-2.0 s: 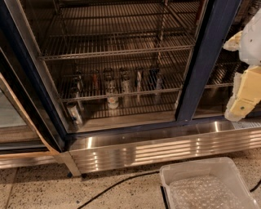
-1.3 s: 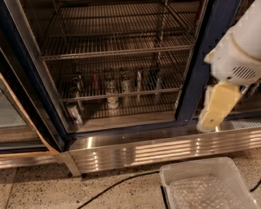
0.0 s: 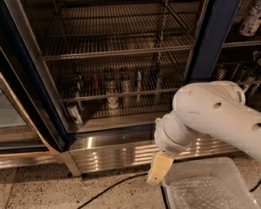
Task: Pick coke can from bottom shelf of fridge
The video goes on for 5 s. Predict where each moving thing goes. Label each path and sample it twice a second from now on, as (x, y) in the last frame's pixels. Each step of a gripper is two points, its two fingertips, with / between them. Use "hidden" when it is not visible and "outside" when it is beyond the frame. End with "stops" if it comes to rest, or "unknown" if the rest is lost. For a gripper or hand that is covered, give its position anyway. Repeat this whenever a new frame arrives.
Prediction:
robot gripper with yellow fingers: (152, 183)/(156, 120) (147, 183)/(153, 122) (136, 182)/(146, 125) (128, 178)/(139, 125) (124, 171)/(133, 122) (122, 168)/(129, 122) (122, 168)/(129, 122) (115, 168)/(126, 125) (107, 162)/(123, 122) (102, 155)/(120, 118) (99, 151)/(116, 114)

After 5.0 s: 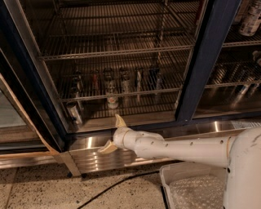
robot gripper with yellow fingers: (99, 151)/(116, 114) (96, 148)/(114, 112) (88, 140)/(112, 109) (84, 133)/(112, 108) (81, 128)/(112, 107) (79, 126)/(110, 108) (77, 125)/(110, 108) (75, 124)/(109, 109) (73, 123)/(108, 110) (73, 120)/(109, 110) (74, 119)/(110, 110)

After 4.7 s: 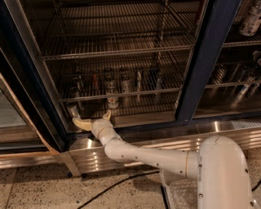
robot gripper with yellow fingers: (73, 119)/(110, 110) (74, 118)/(110, 110) (74, 119)/(111, 109) (73, 119)/(110, 109) (73, 120)/(110, 108) (76, 118)/(108, 108) (77, 116)/(106, 108) (78, 115)/(105, 107) (80, 112)/(104, 105) (82, 108)/(103, 102) (80, 105)/(101, 100)

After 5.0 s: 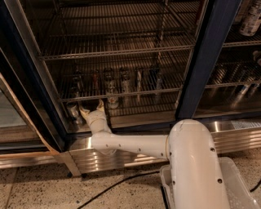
robot gripper with yellow fingers: (80, 105)/(101, 100) (80, 103)/(101, 97) (81, 102)/(99, 96) (82, 101)/(97, 96) (83, 97)/(97, 93) (82, 92)/(99, 88) (82, 90)/(99, 86) (84, 89)/(98, 86) (85, 88)/(98, 84) (84, 86)/(98, 82) (84, 85)/(98, 82)

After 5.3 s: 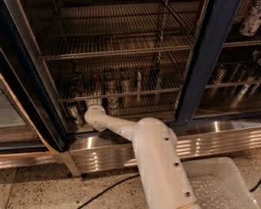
robot gripper with yellow fingers: (84, 85)/(98, 82) (84, 85)/(98, 81) (85, 82)/(99, 79) (85, 81)/(99, 78) (86, 80)/(100, 77) (86, 79)/(100, 76) (87, 78)/(100, 75) (88, 77)/(100, 75) stops

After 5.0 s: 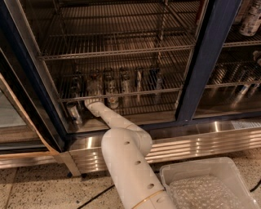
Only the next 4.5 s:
red coke can: (95, 80) (95, 81) (95, 82) (94, 83) (95, 84) (94, 85) (93, 85) (93, 85) (93, 87) (93, 88)
robot gripper with yellow fingers: (89, 76)/(100, 75) (89, 78)/(100, 76) (88, 79)/(100, 77) (88, 80)/(100, 78) (88, 82)/(100, 80) (87, 82)/(99, 80) (86, 82)/(98, 80) (86, 83)/(98, 81) (86, 84)/(99, 82) (86, 85)/(99, 83)

